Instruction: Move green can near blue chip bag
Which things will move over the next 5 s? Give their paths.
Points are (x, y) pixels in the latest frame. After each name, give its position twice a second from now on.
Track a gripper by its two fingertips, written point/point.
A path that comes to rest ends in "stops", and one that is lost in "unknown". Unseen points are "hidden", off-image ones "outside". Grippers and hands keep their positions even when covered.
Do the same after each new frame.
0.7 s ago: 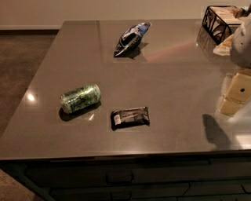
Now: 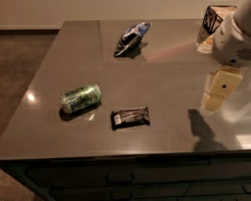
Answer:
green can: (81, 98) (81, 98) (81, 98) (81, 98) (81, 98) (81, 98) (82, 97) (87, 91) (100, 76) (114, 61) (129, 55)
robot gripper: (207, 112)/(204, 95) (174, 107)/(172, 89) (142, 101)/(140, 84) (119, 105)/(115, 86) (100, 111)/(95, 91) (92, 115)/(85, 94) (87, 110)/(82, 93) (89, 101)/(86, 86) (101, 85)/(100, 72) (114, 70)/(114, 58) (127, 63)/(128, 51)

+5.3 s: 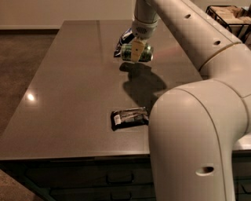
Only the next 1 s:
green can: (137, 53) (139, 55) (142, 58)
robot gripper: (134, 62)/(136, 49) (136, 64)/(139, 52) (138, 67)/(142, 54)

